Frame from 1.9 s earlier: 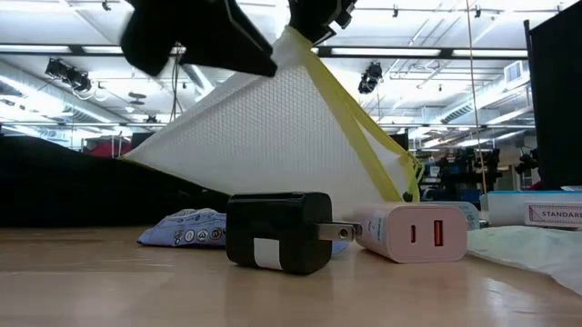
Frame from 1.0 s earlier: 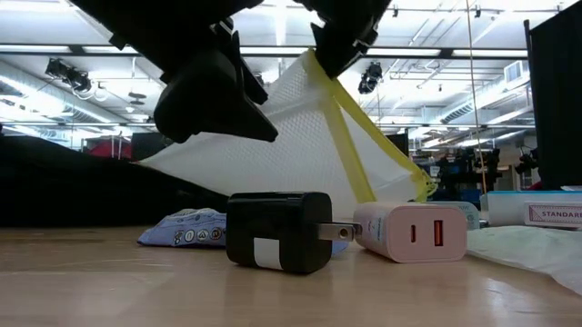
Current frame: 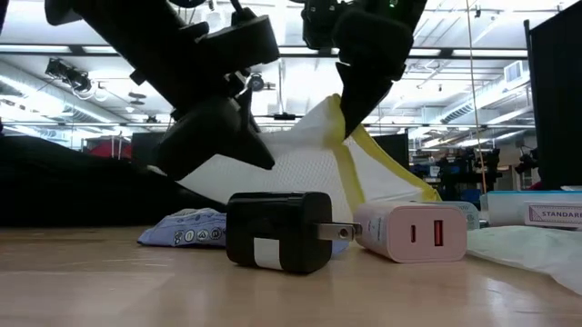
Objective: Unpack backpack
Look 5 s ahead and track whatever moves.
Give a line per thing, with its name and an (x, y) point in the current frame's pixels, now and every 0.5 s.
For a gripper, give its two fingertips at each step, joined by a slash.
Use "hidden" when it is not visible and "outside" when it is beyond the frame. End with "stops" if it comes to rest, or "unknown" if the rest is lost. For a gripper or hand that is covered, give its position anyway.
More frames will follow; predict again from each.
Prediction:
white mesh pouch with yellow trim: (307, 173) (297, 164) (286, 154) (273, 142) (277, 137) (269, 141) (274, 141) (288, 134) (300, 113) (308, 100) (296, 162)
left gripper: (272, 166)/(260, 133) (267, 151)/(255, 116) (262, 136)/(250, 100) (246, 118)/(235, 83) (216, 114)/(204, 80) (202, 141)/(186, 106) (210, 157)/(193, 124) (232, 155)/(214, 125) (250, 124)/(238, 97) (239, 106)/(228, 84) (208, 146)/(191, 124)
right gripper: (346, 137)/(343, 129) (381, 166)/(377, 160) (417, 196)/(411, 191) (422, 200)/(416, 194) (437, 145)/(434, 140) (410, 104)/(408, 99) (389, 78)/(388, 73) (381, 58)/(379, 54) (376, 38)/(375, 34) (379, 23)/(378, 18) (376, 85)/(374, 81)

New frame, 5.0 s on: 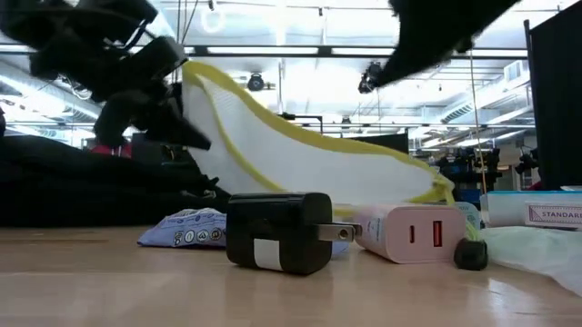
white mesh pouch with yellow trim: (296, 162) (293, 162) (289, 178) (276, 191) (273, 192) (273, 192) (273, 192) (274, 192) (276, 192) (279, 192) (283, 191)
left gripper: (208, 146)/(191, 124) (200, 159)/(184, 136) (187, 161)/(180, 142) (180, 120)/(174, 108) (185, 101)/(197, 96) (160, 137)/(197, 117) (146, 161)/(186, 132) (166, 175)/(198, 142) (176, 173)/(203, 144) (186, 172)/(208, 145) (205, 160)/(213, 150)
right gripper: (376, 85)/(374, 81) (352, 119)/(349, 114) (352, 119)/(349, 114) (352, 119)/(349, 115) (350, 117)/(348, 112) (351, 118)/(348, 114) (351, 118)/(348, 114) (351, 118)/(348, 114) (351, 118)/(348, 114) (351, 118)/(348, 114) (347, 112)/(344, 108)

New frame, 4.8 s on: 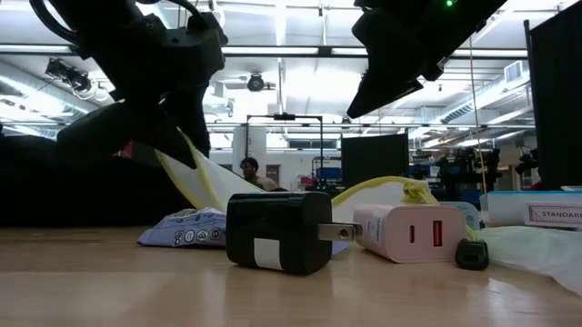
white mesh pouch with yellow trim: (280, 193) (286, 189) (293, 184) (303, 176) (309, 172) (306, 173) (302, 174) (304, 173) (317, 166) (326, 160) (330, 161)
white wall charger: (449, 219) (451, 219) (454, 219) (459, 219) (469, 219) (476, 219) stops
left gripper: (195, 167)/(206, 156) (220, 150)/(223, 140) (242, 134)/(238, 125) (254, 120)/(250, 111) (258, 114)/(255, 105) (249, 119)/(247, 109) (242, 123)/(241, 113) (242, 125)/(240, 115) (241, 126)/(240, 116) (241, 129)/(239, 117) (255, 132)/(253, 120)
right gripper: (351, 118)/(348, 114) (340, 103)/(337, 99) (330, 97)/(327, 92) (324, 121)/(322, 117) (347, 153)/(345, 148) (355, 154)/(352, 149) (323, 131)/(320, 125) (327, 157)/(323, 151) (356, 163)/(353, 156) (373, 153)/(371, 144) (378, 153)/(375, 143)

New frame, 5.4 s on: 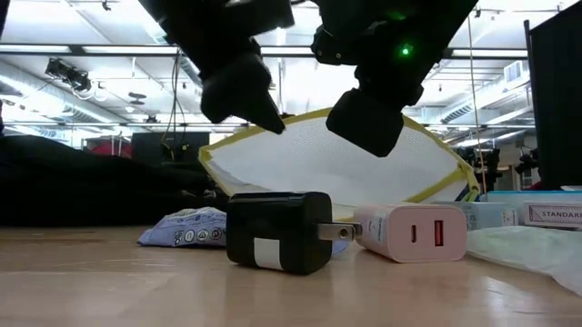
white mesh pouch with yellow trim: (336, 163) (342, 163) (349, 160) (336, 160) (335, 162) (342, 163) (342, 164) (340, 165) stops
left gripper: (280, 133)/(284, 125) (298, 139)/(295, 128) (308, 127)/(305, 118) (302, 126)/(300, 118) (301, 125)/(299, 117) (305, 125)/(302, 118) (307, 129)/(303, 121) (305, 134)/(301, 125) (302, 137)/(299, 128) stops
right gripper: (379, 153)/(376, 143) (375, 131)/(372, 124) (368, 96)/(364, 92) (396, 90)/(393, 85) (463, 127)/(458, 117) (482, 146)/(478, 137) (459, 156)/(455, 150) (437, 146)/(432, 139) (443, 142)/(423, 136) (484, 179)/(434, 172) (495, 210)/(443, 198)

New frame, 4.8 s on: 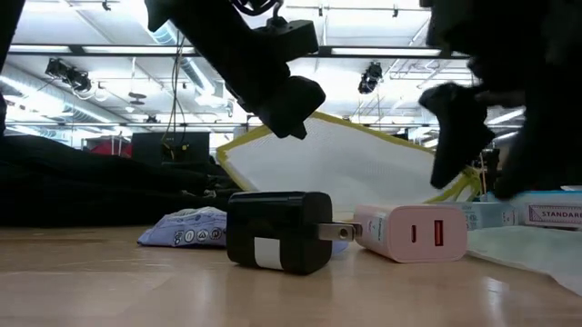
white mesh pouch with yellow trim: (338, 166) (335, 168) (337, 167) (347, 163) (345, 163) (333, 167) (324, 170) stops
white wall charger: (476, 219) (467, 218) (404, 155) (359, 143) (346, 168) (347, 195) (346, 212) stops
pink wall charger: (409, 233) (409, 233) (409, 233) (409, 233) (409, 233) (409, 233) (407, 232) (400, 214) (388, 218) (368, 200) (349, 182)
flat white paper packet: (537, 254) (533, 249) (534, 251) (535, 253) (535, 253) (535, 253) (533, 253) (527, 253) (522, 253) (518, 252) (514, 250)
left gripper: (303, 138)/(299, 129) (300, 141)/(296, 132) (303, 140)/(299, 131) (316, 126)/(312, 118) (319, 122)/(315, 114) (311, 130)/(307, 122) (306, 137)/(302, 128) (300, 141)/(297, 132) stops
right gripper: (500, 197)/(437, 187) (486, 229)/(450, 214) (414, 167)/(399, 147) (360, 154)/(356, 141) (350, 154)/(345, 148) (360, 144)/(354, 138) (388, 202)/(354, 194) (397, 215)/(360, 204) (392, 206)/(360, 195) (370, 196)/(350, 186) (349, 186)/(339, 177)

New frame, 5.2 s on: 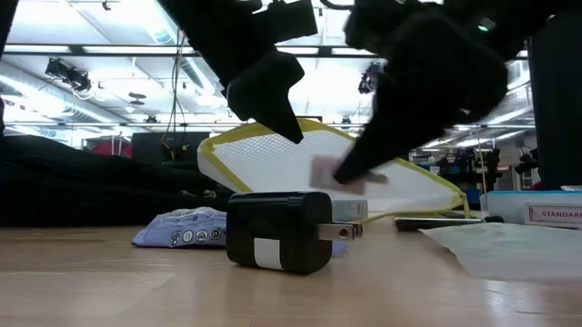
white mesh pouch with yellow trim: (322, 171) (310, 171) (305, 172) (307, 173) stops
white wall charger: (345, 212) (339, 212) (334, 212) stops
pink wall charger: (341, 174) (319, 185) hidden hidden hidden hidden hidden hidden hidden hidden hidden
left gripper: (299, 142)/(296, 133) (299, 143)/(296, 134) (296, 145)/(293, 136) (293, 147)/(290, 138) (291, 147)/(289, 138) (290, 148)/(287, 139) (290, 149)/(287, 139) (289, 150)/(286, 141) (285, 152)/(282, 143) (282, 153)/(279, 144) (279, 154)/(276, 145)
right gripper: (340, 182)/(335, 174) (316, 185)/(313, 179) (315, 191)/(310, 187) (308, 174)/(303, 181) (292, 144)/(288, 170) (279, 118)/(276, 160) (293, 130)/(291, 162) (324, 176)/(329, 171) (292, 126)/(302, 127) (259, 76)/(275, 83) (233, 36)/(253, 47)

